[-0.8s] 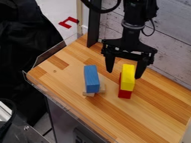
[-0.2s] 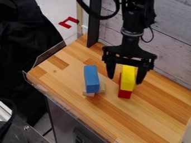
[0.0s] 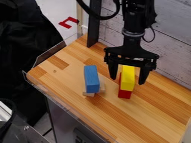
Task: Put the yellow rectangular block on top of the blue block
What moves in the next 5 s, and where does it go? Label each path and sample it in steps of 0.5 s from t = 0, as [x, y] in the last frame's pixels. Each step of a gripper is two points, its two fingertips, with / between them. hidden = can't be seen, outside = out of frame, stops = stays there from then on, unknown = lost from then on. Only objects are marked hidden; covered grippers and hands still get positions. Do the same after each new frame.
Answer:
yellow rectangular block: [128, 78] [128, 78] [128, 78] [129, 78] [131, 78] [125, 63] [111, 59] [100, 60] [94, 60] [94, 60] [95, 62]
black robot gripper: [113, 79]/[141, 84] [116, 81]/[143, 84] [118, 82]/[145, 83] [121, 82]/[143, 84] [123, 85]/[139, 86] [116, 70]/[134, 70] [103, 66]/[121, 66] [92, 68]/[110, 67] [86, 69]/[104, 67] [86, 68]/[103, 67] [87, 70]/[105, 69]

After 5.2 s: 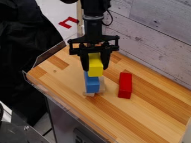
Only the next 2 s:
yellow rectangular block: [95, 63] [94, 68] [95, 72] stops
black robot gripper: [87, 71]/[104, 70] [86, 77]/[104, 75] [83, 80]/[105, 79] [88, 67]/[114, 67] [94, 55]/[122, 55]

